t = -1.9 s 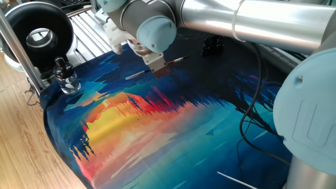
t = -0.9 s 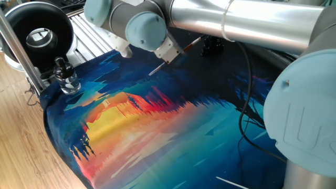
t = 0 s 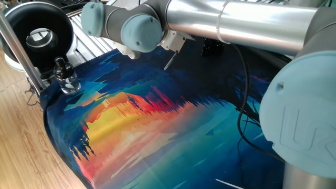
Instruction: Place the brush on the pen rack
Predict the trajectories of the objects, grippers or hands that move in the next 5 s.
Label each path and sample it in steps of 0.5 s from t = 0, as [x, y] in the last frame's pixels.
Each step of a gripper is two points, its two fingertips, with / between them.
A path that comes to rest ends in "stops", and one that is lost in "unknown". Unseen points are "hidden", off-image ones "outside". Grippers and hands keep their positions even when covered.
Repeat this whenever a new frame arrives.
brown calligraphy brush with clear cap: [181, 48] [183, 47] [181, 51] [181, 56] [185, 53] [191, 48] [187, 57] [181, 62] [175, 67] [186, 55] [195, 43]
robot gripper: [191, 47]/[186, 44] [192, 45]/[187, 42] [190, 50]/[185, 47] [187, 60]/[183, 55] [191, 57]/[187, 52] [198, 50]/[194, 46] [194, 59]/[191, 54] [188, 64]/[186, 59] [182, 69]/[180, 64] [192, 58]/[190, 53] [202, 47]/[198, 42]

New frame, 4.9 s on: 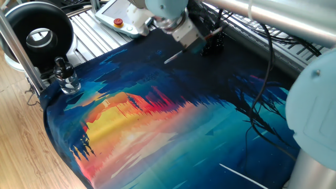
brown calligraphy brush with clear cap: [195, 45] [197, 37] [193, 28] [188, 20] [185, 17] [184, 15] [185, 12] [185, 10] [181, 15] [176, 19] [176, 17]
robot gripper: [201, 49]/[197, 44] [205, 39]/[202, 34] [203, 30]/[199, 25] [197, 21]/[194, 17] [194, 18]/[190, 13] [192, 15]/[189, 11] [192, 13]/[189, 9] [193, 11]/[189, 7] [190, 15]/[186, 11] [187, 17]/[182, 13] [184, 14]/[180, 12]

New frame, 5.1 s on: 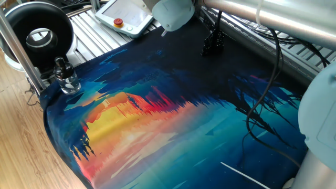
brown calligraphy brush with clear cap: [177, 16] hidden hidden hidden hidden [178, 7] [178, 6] [178, 4] [183, 3] [193, 4] [204, 5]
robot gripper: [185, 14]/[181, 11] [186, 13]/[182, 10] [186, 9]/[182, 6] [186, 7]/[182, 5] [186, 5]/[182, 3] [187, 3]/[182, 1] [187, 2]/[183, 1] outside outside outside outside

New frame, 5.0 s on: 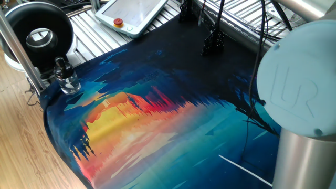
brown calligraphy brush with clear cap: [204, 5] [203, 5] [205, 6] [208, 8] [210, 10] [207, 7] [207, 7] [209, 9] [206, 8] [207, 8] [209, 9]
robot gripper: outside outside outside outside [157, 44]/[153, 45] [155, 55]/[152, 55] [150, 57]/[147, 58] [152, 57]/[148, 58] [152, 58]/[148, 59] [152, 60]/[149, 61] [154, 64]/[150, 65]

